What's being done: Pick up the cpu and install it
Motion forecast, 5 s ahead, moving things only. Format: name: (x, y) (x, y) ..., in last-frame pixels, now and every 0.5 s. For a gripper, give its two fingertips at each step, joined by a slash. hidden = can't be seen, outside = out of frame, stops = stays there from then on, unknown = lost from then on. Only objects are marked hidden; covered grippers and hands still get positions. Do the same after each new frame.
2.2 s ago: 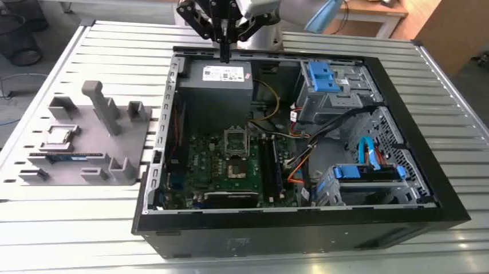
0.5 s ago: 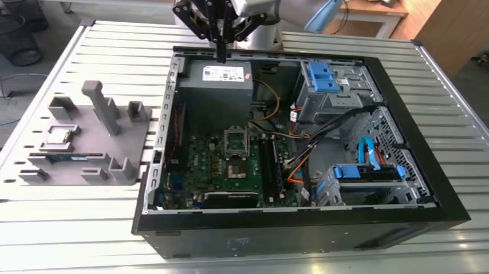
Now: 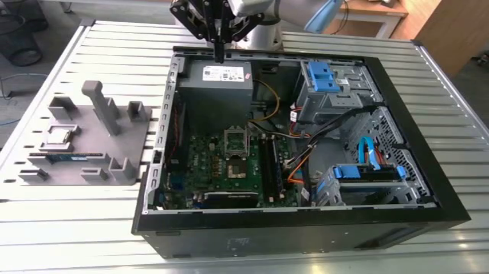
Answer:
gripper: (221, 63)/(220, 63) (218, 63)/(218, 63) (216, 63)/(216, 63) (214, 63)/(214, 63) (213, 63)/(212, 63) (211, 63)/(211, 63) (211, 63)/(210, 63) (210, 63)/(209, 63) (207, 63)/(207, 63) (205, 63)/(205, 63) (203, 63)/(202, 63)

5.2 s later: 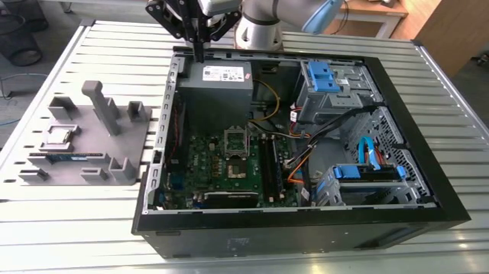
gripper: (202, 63)/(201, 63) (199, 63)/(199, 63) (198, 63)/(197, 63) (196, 63)/(196, 63) (195, 63)/(195, 63) (194, 63)/(194, 63) (193, 63)/(193, 63) (192, 63)/(192, 63) stops

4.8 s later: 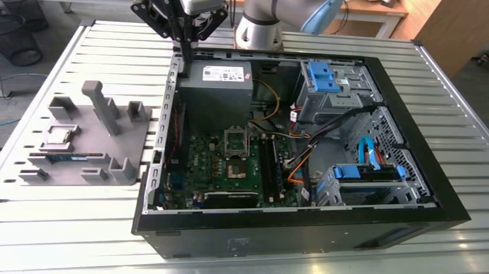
gripper: (190, 63)/(189, 63) (188, 63)/(187, 63) (185, 63)/(184, 63) (181, 63)/(181, 63) (178, 63)/(178, 63) (176, 63)/(176, 63) (175, 63)/(175, 63) (174, 63)/(173, 63) (171, 63)/(171, 63) stops

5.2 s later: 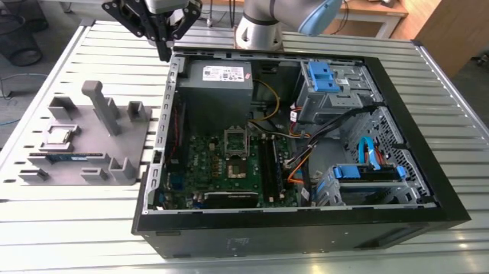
gripper: (167, 63)/(167, 63) (165, 63)/(165, 63) (164, 63)/(163, 63) (162, 63)/(161, 63) (159, 63)/(159, 63) (157, 63)/(157, 63) (156, 63)/(155, 63) (154, 63)/(153, 63) (152, 63)/(151, 63) (150, 63)/(149, 63) (148, 63)/(148, 63)

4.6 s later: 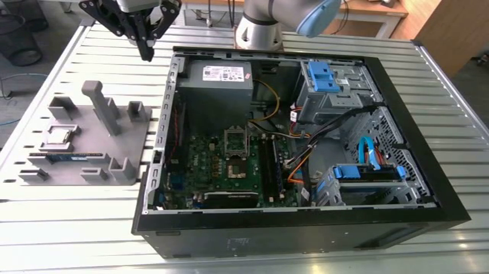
gripper: (149, 63)/(149, 63) (148, 63)/(147, 63) (146, 63)/(146, 63) (144, 63)/(144, 63) (141, 63)/(140, 63) (137, 63)/(137, 63) (134, 63)/(134, 63) (131, 63)/(131, 63) stops

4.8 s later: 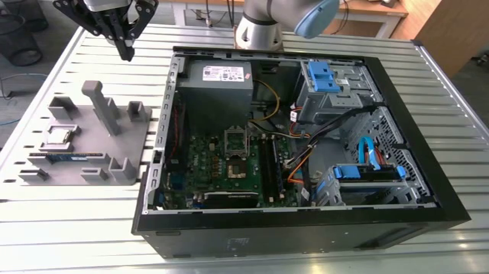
gripper: (129, 63)/(129, 63) (129, 63)/(128, 63) (127, 63)/(127, 63) (124, 63)/(124, 63) (121, 63)/(121, 63) (117, 64)/(116, 64) (111, 64)/(110, 64) (103, 64)/(103, 64) (96, 64)/(96, 64) (89, 64)/(89, 64) (83, 65)/(83, 64)

